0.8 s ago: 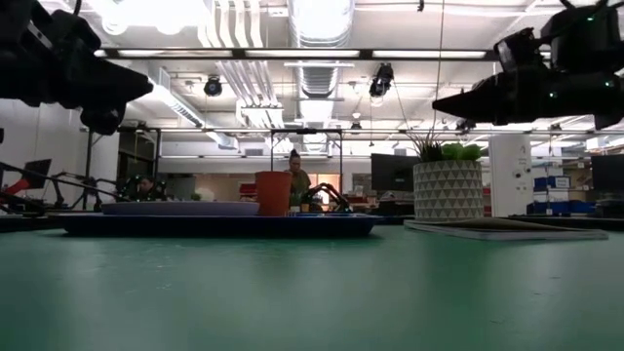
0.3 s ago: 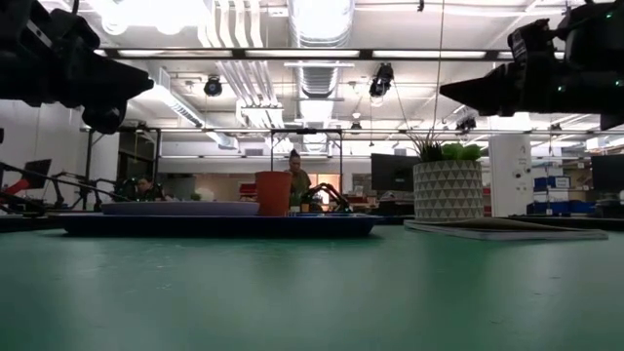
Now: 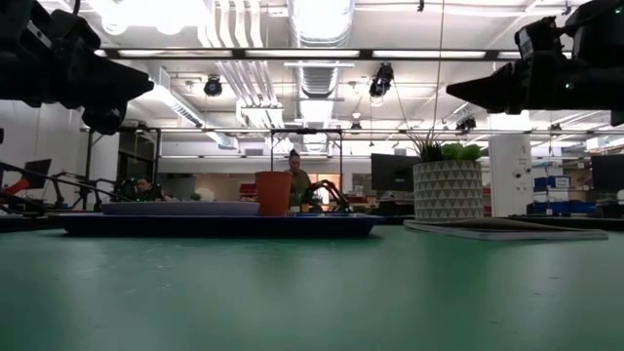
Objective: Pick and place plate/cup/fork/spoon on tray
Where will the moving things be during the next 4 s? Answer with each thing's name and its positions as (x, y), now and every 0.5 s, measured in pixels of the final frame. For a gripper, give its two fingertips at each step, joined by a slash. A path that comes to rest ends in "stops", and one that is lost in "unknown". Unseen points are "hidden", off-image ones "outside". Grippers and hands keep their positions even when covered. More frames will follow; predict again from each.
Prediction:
robot's left gripper: (147, 89)/(143, 84) (147, 90)/(143, 85) (149, 95)/(145, 91) (151, 103)/(148, 99) (152, 113)/(149, 110) (153, 125)/(150, 121) (153, 136)/(150, 133) (152, 144)/(149, 142) (152, 151)/(149, 149)
robot's right gripper: (447, 87)/(447, 87) (464, 91)/(464, 91) (477, 88)/(477, 88) (475, 100)/(475, 100) (473, 106)/(473, 106) stops

